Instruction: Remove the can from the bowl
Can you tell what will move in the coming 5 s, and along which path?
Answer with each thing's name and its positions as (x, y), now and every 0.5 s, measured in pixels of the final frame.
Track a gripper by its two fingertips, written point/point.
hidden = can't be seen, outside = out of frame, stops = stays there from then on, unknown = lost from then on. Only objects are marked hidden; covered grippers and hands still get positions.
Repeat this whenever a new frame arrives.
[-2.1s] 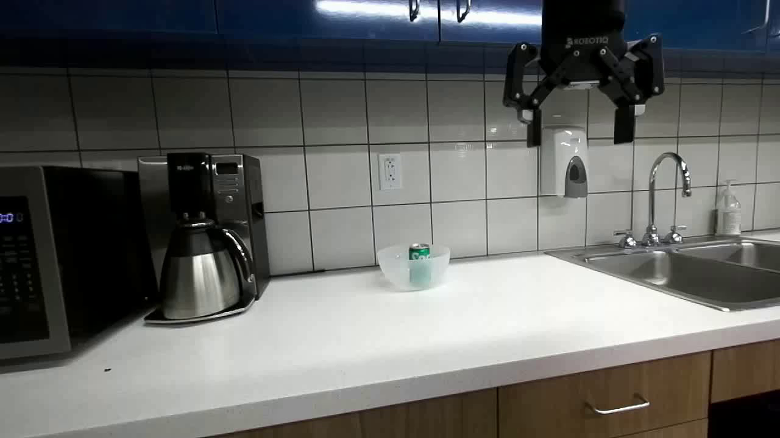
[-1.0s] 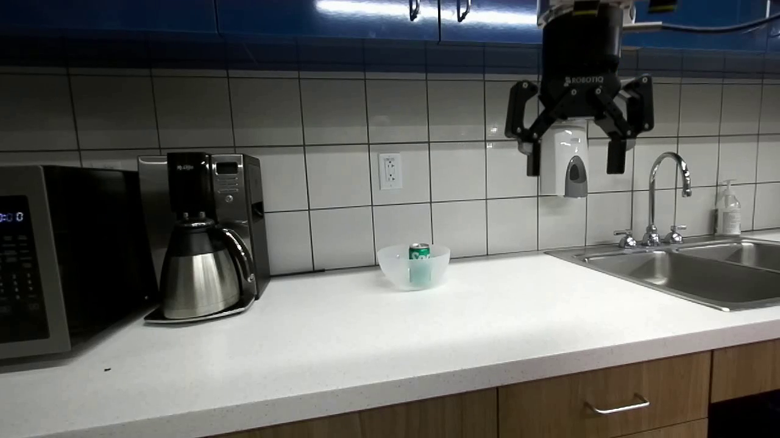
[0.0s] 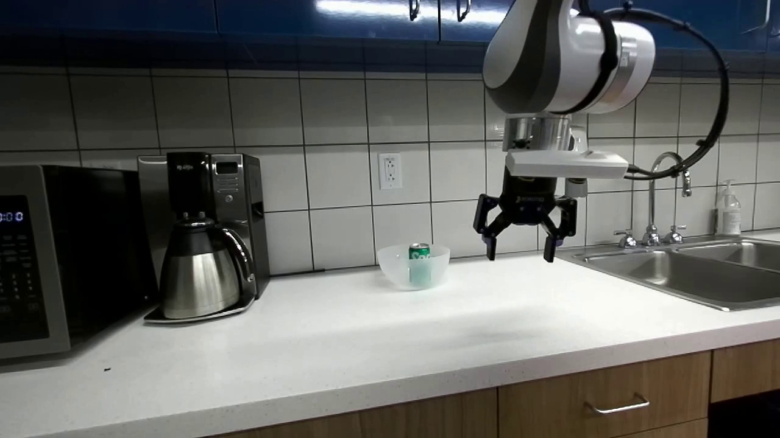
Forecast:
gripper: (545, 259)/(494, 259) (506, 255)/(463, 253) (477, 247)/(438, 244) (464, 240)/(428, 237) (456, 238)/(422, 235) (442, 236)/(409, 233) (438, 246)/(406, 244) (434, 253)/(403, 251) (435, 256)/(404, 255) (437, 255)/(405, 255) (432, 261)/(410, 260)

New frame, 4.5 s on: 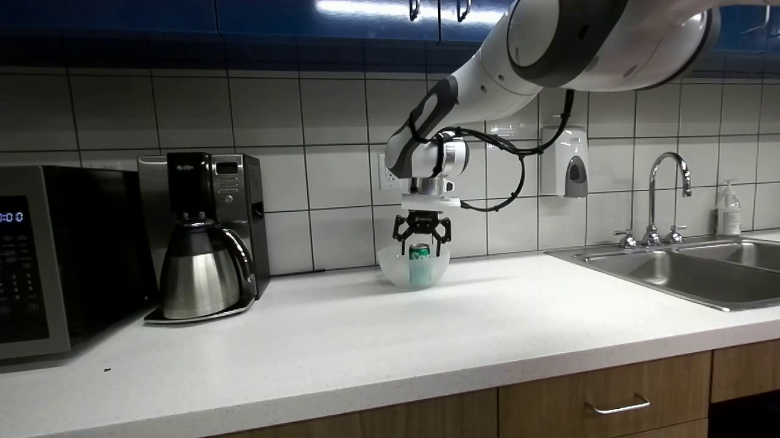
green Sprite can: (419, 265) (420, 261) (420, 257) (420, 251) (420, 241) (421, 236) (428, 233) (442, 229) (465, 237) (502, 261) (531, 277)
gripper: (437, 256)/(405, 255) (432, 261)/(410, 260) (432, 258)/(411, 258) (432, 245)/(411, 245) (432, 236)/(411, 236) (430, 231)/(409, 231) (438, 226)/(417, 226) (452, 215)/(429, 215) (476, 231)/(450, 232) (519, 253)/(491, 257) (547, 270)/(517, 275)

